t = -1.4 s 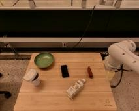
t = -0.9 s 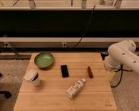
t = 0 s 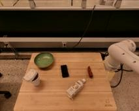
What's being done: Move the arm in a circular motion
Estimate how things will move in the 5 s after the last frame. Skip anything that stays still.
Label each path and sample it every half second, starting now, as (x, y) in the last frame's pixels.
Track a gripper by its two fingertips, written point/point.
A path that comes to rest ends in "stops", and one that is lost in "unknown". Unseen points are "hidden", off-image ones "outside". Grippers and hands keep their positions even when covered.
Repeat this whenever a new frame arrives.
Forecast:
robot's right gripper: (107, 80)/(103, 65) (104, 81)/(100, 65) (100, 83)/(96, 67) (97, 82)/(92, 66) (93, 80)/(88, 64) (89, 80)/(84, 65) (89, 81)/(84, 65) (88, 81)/(83, 66) (88, 82)/(82, 67) (88, 82)/(83, 67) (91, 83)/(86, 68)

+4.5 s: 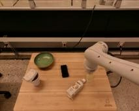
robot's right gripper: (88, 82)/(83, 67) (91, 83)/(86, 68) (94, 81)/(89, 66) (96, 79)/(91, 64) (96, 77)/(91, 63) (94, 75)/(89, 61) (92, 76)/(87, 62) (90, 76)/(85, 62) (91, 75)/(86, 61) (90, 75)/(84, 61) (89, 75)/(83, 61)

